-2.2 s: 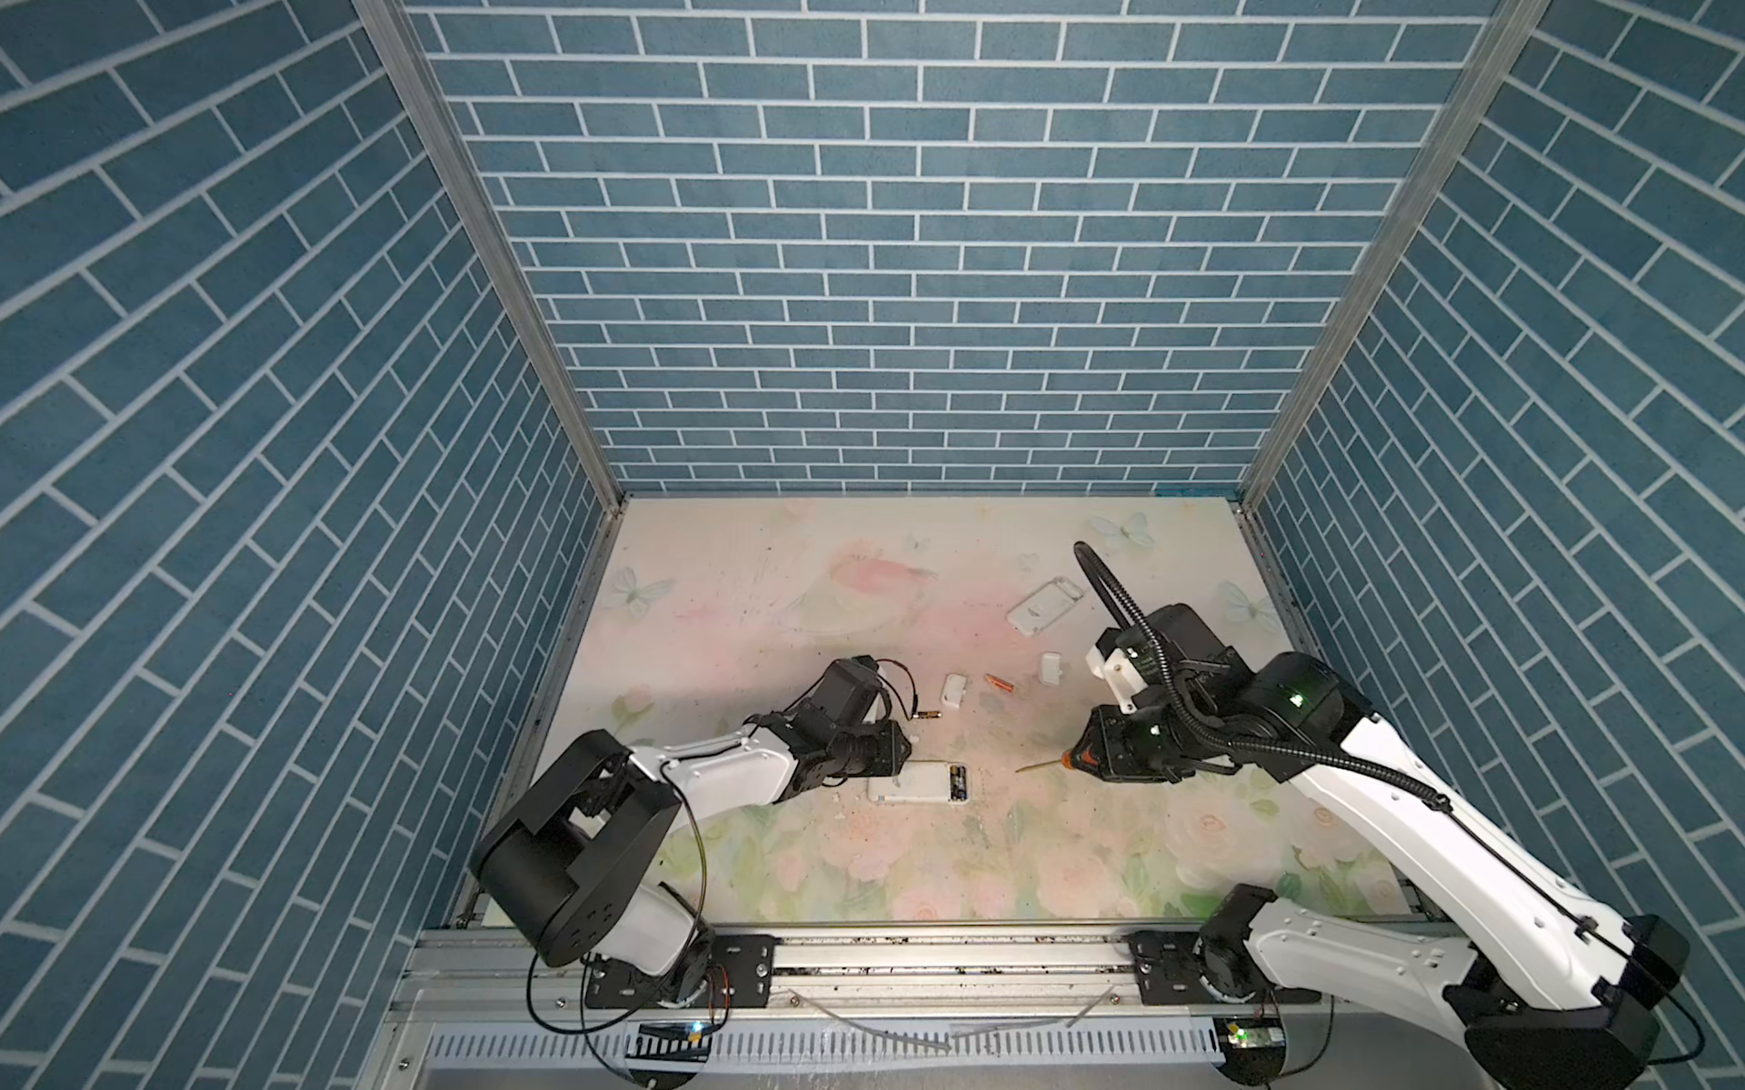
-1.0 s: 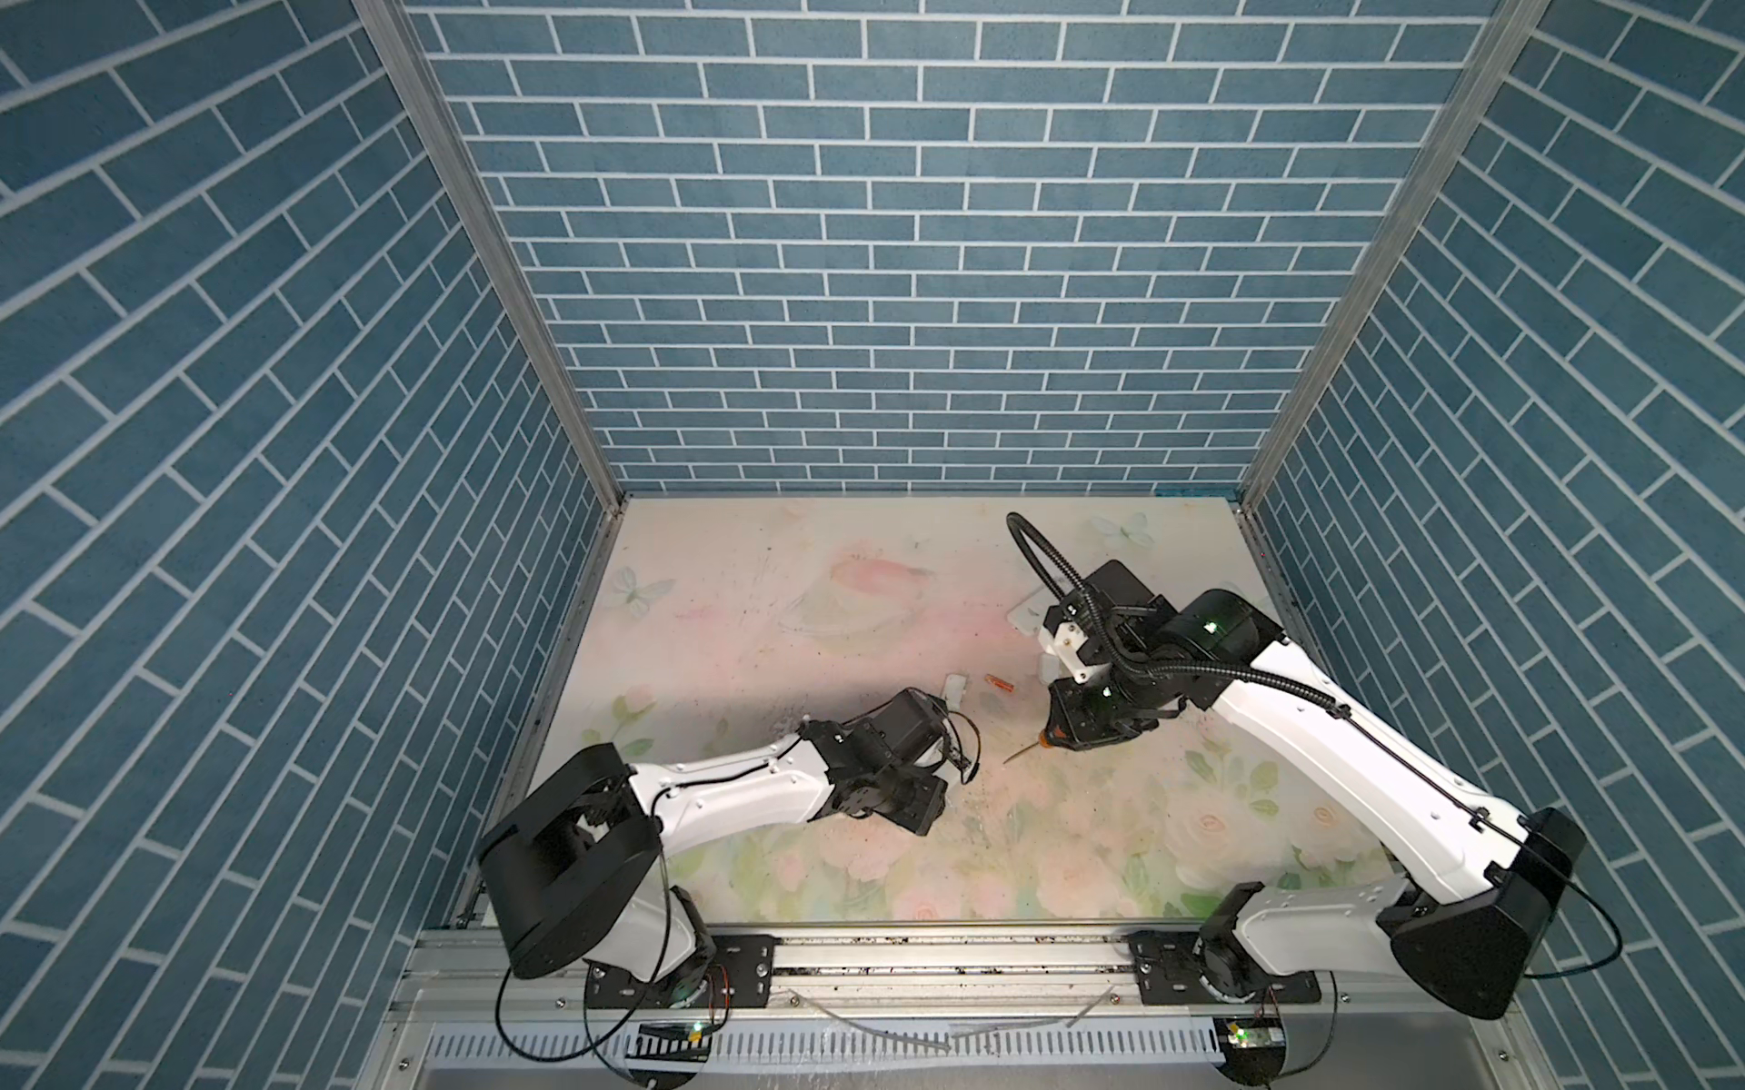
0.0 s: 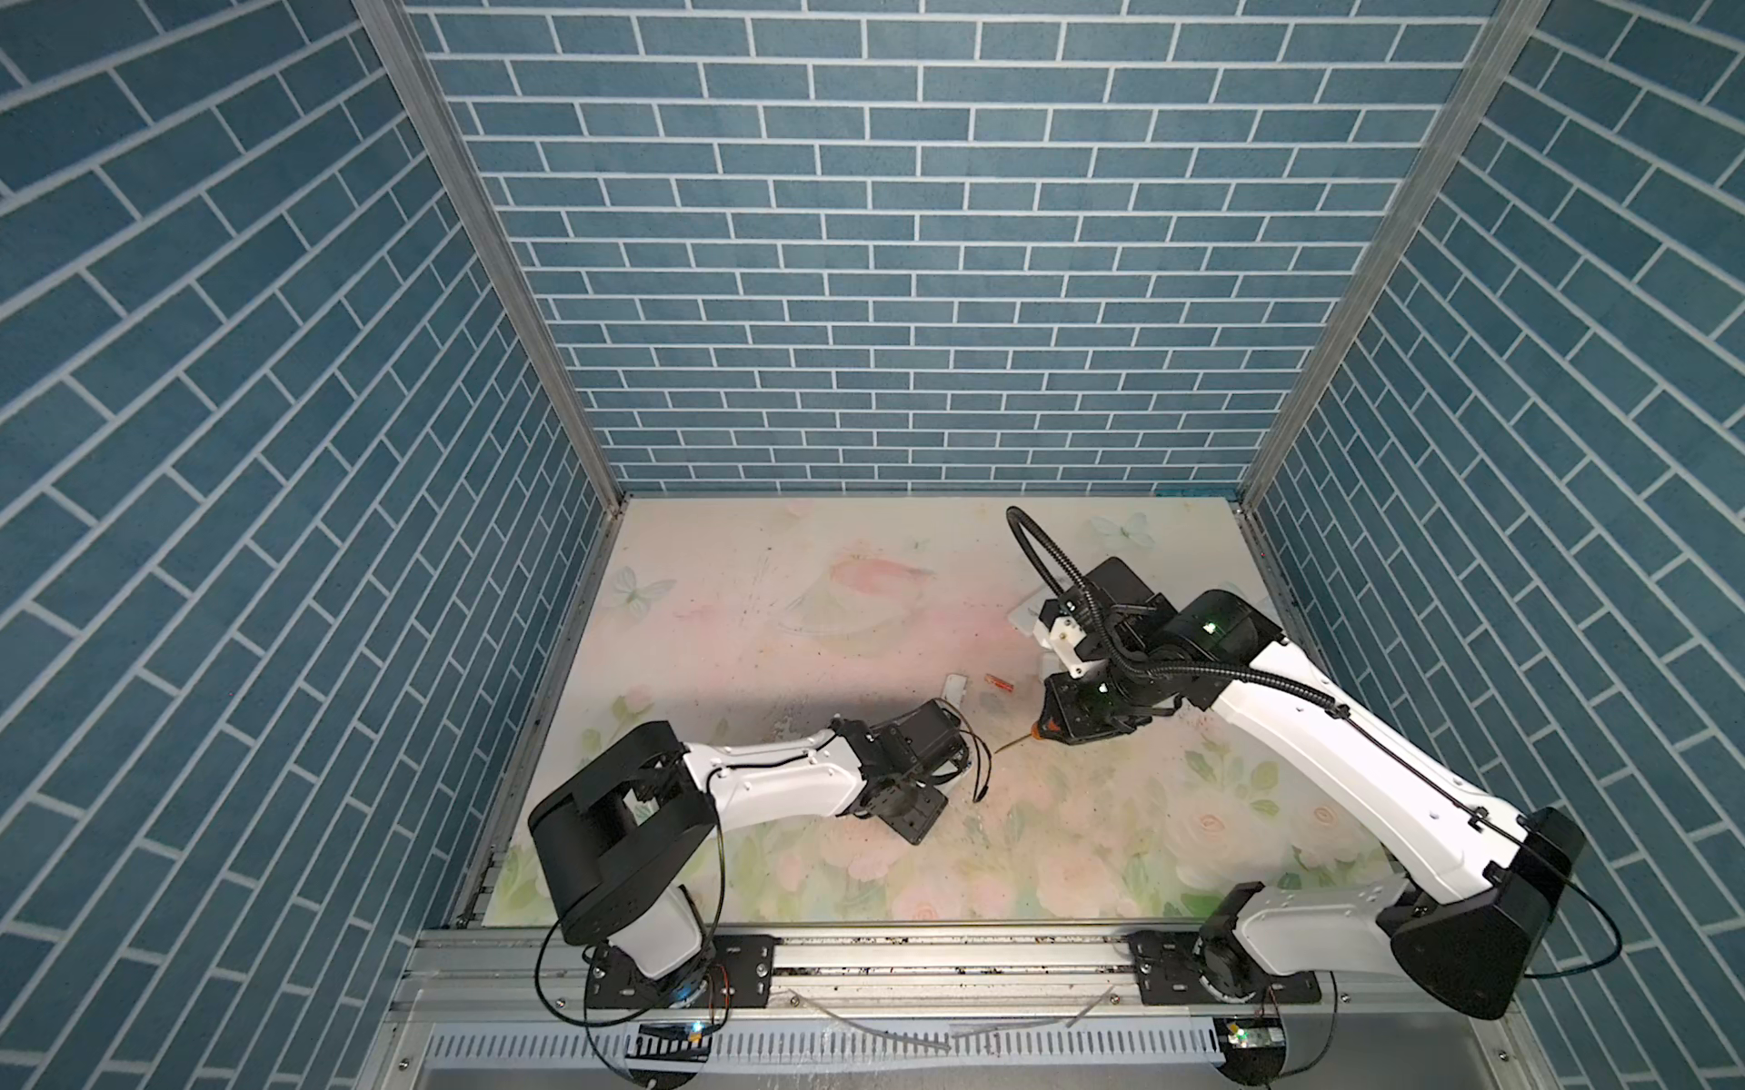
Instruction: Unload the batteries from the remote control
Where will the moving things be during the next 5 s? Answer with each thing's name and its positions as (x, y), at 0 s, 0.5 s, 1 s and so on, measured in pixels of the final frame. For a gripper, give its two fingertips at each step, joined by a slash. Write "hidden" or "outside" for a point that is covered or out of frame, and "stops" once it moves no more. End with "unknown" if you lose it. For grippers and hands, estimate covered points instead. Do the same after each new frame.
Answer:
robot's right gripper: (1042, 730)/(1059, 727) (1025, 731)/(1040, 726) (1016, 738)/(1031, 733) stops

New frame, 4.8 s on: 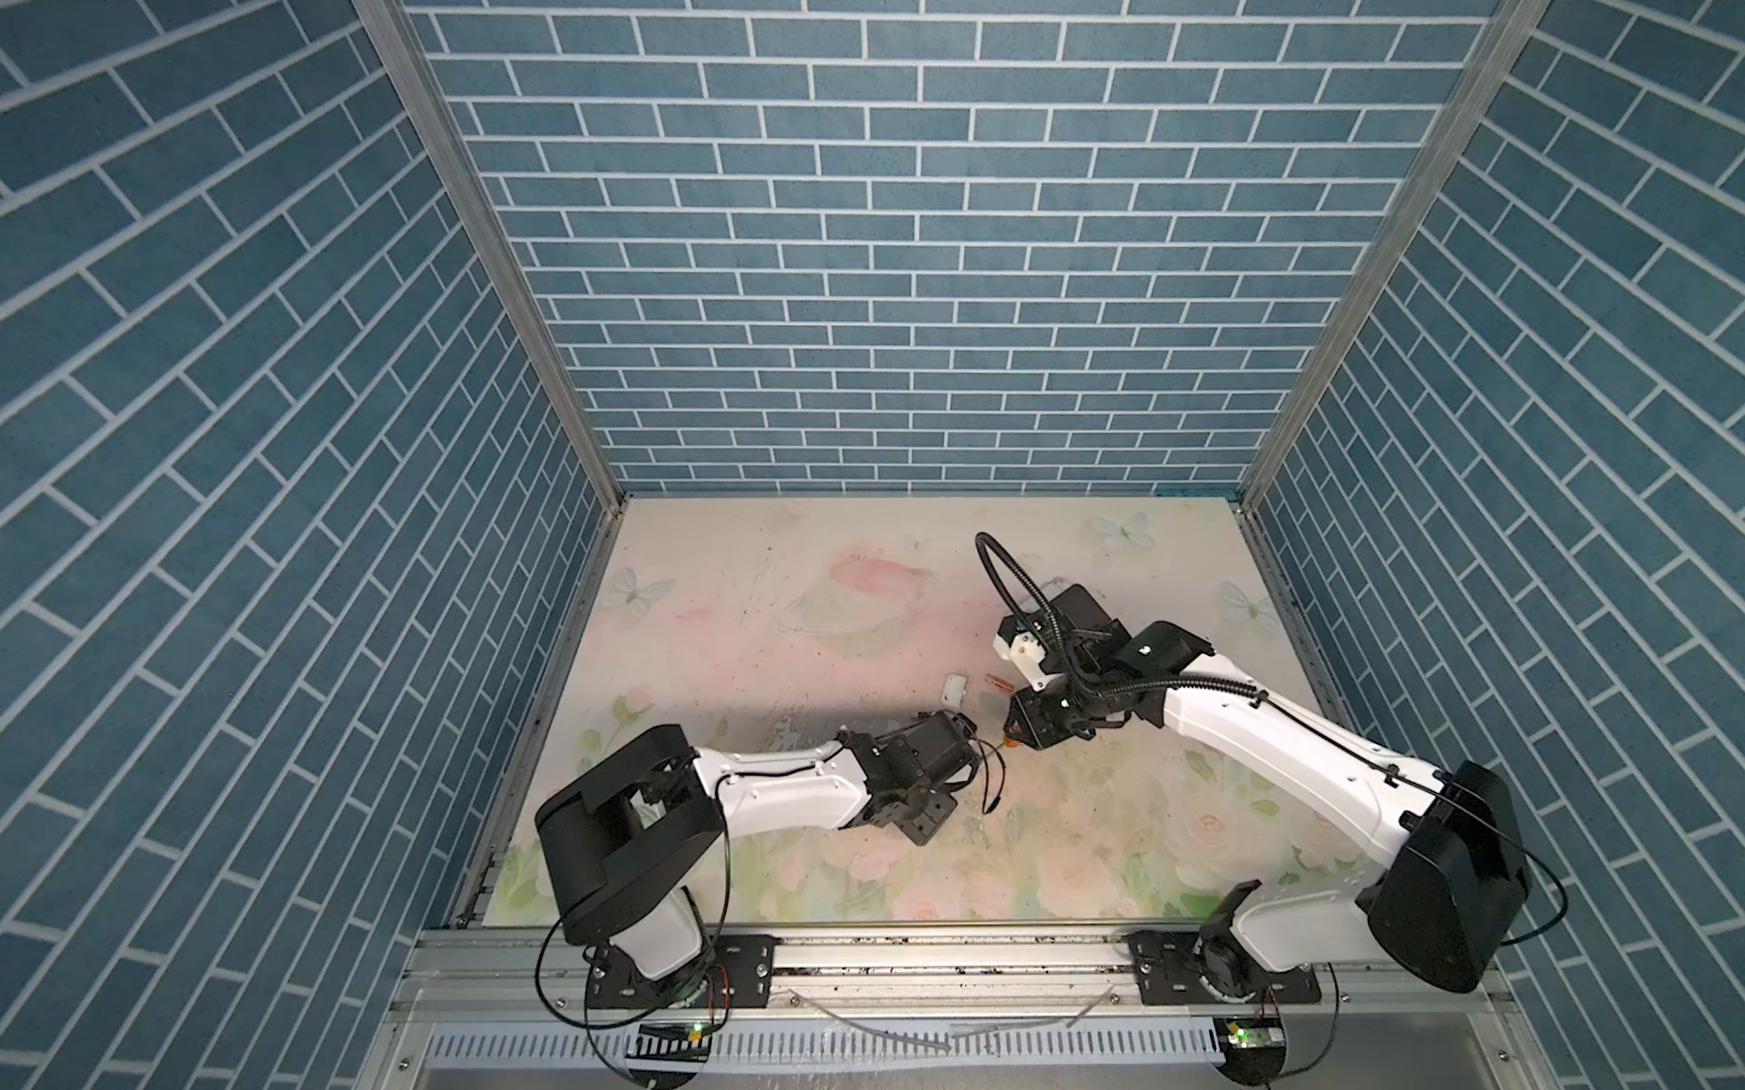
orange-handled screwdriver: (1014, 744) (1014, 744) (1017, 741) (1017, 741) (1017, 739) (1017, 738) (1012, 728) (998, 693) (1021, 720) stops
robot's right gripper: (1006, 732)/(1019, 726) (1007, 731)/(1021, 725) (1008, 730)/(1022, 724) (1009, 729)/(1022, 723) (1009, 728)/(1023, 722) (1009, 726)/(1022, 720) (1009, 723)/(1023, 717) (996, 689)/(1009, 682) (1020, 714)/(1034, 708) stops

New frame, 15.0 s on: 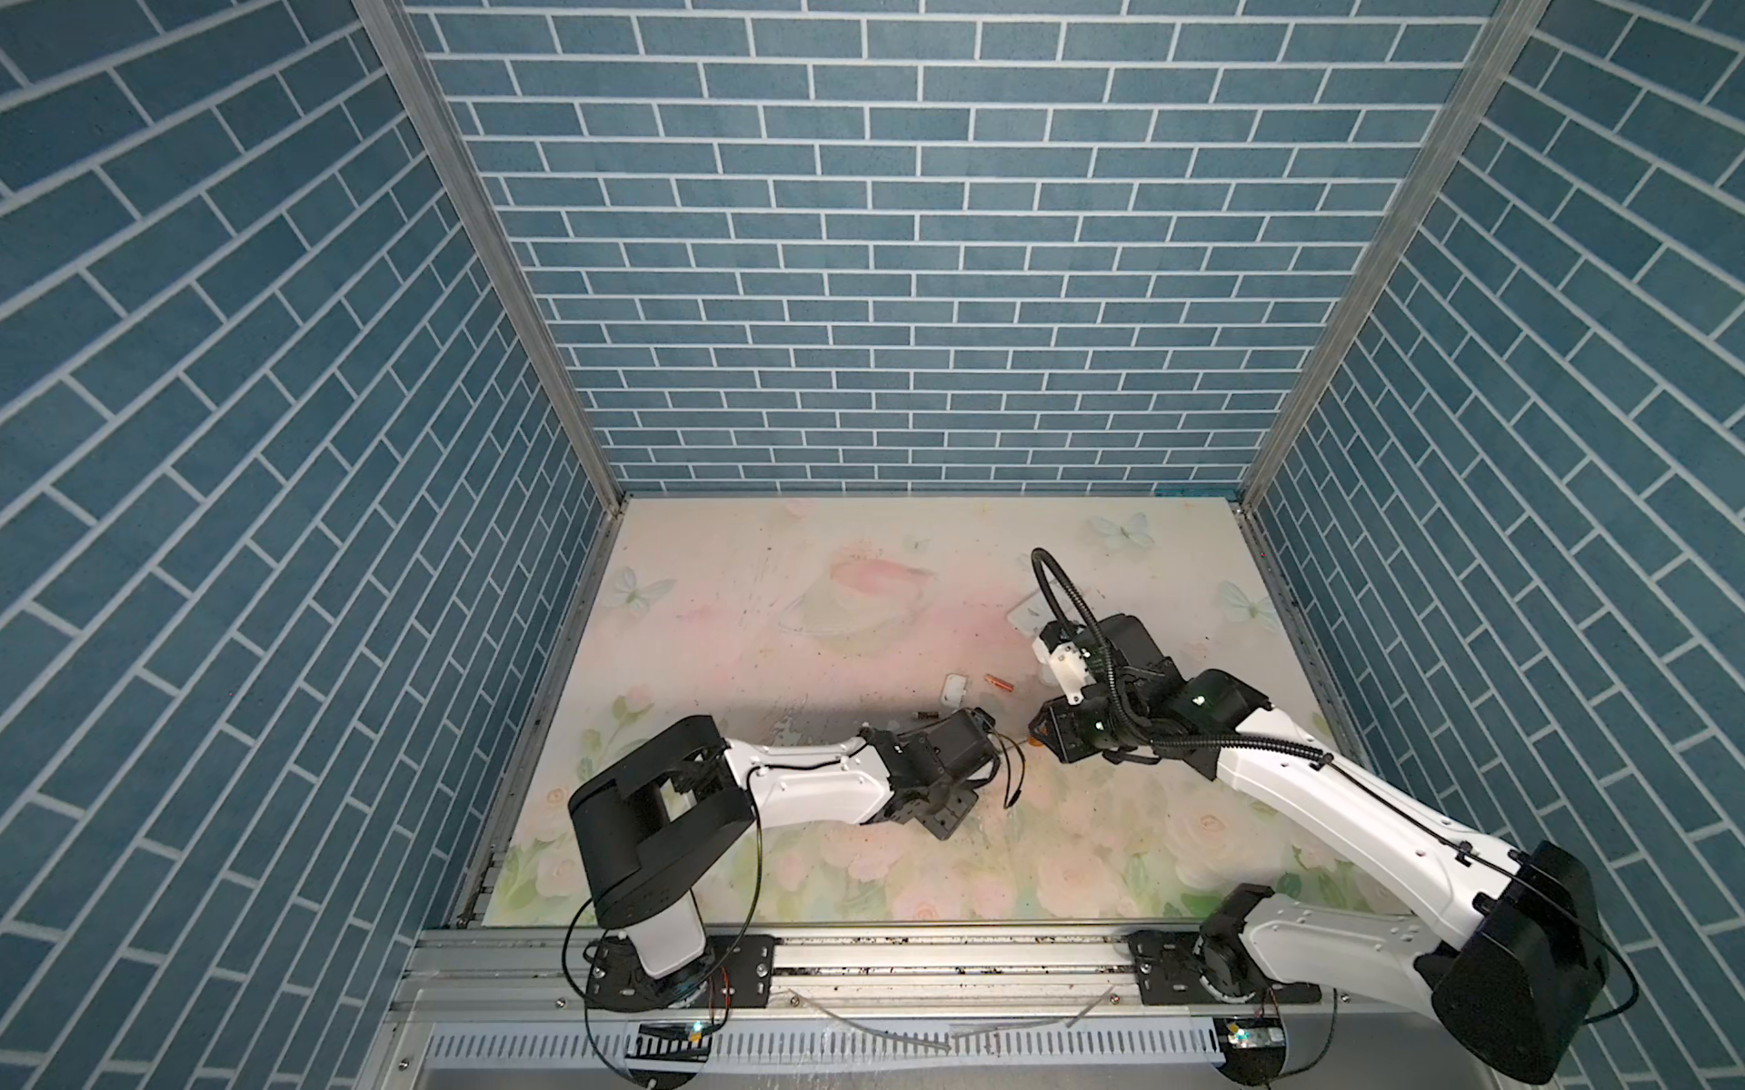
white remote control: (965, 774) (971, 771) (976, 771) (1001, 768) (1012, 766) (1017, 765) stops
orange-handled screwdriver: (1039, 738) (1014, 695) (1006, 681) (1088, 649) (1129, 689) (1126, 696) (1123, 702) (1121, 708) stops
robot's left gripper: (930, 786)/(960, 813) (936, 783)/(965, 810) (943, 780)/(971, 808) (959, 766)/(984, 797) (965, 754)/(988, 787) (968, 752)/(989, 787) (983, 762)/(1001, 799) (992, 769)/(1009, 806) stops
robot's right gripper: (1029, 729)/(1043, 724) (1006, 692)/(1019, 686) (1006, 674)/(1020, 669) (1085, 636)/(1101, 637) (1134, 669)/(1150, 678) (1135, 687)/(1146, 703) (1127, 689)/(1137, 705) (1127, 695)/(1136, 711) stops

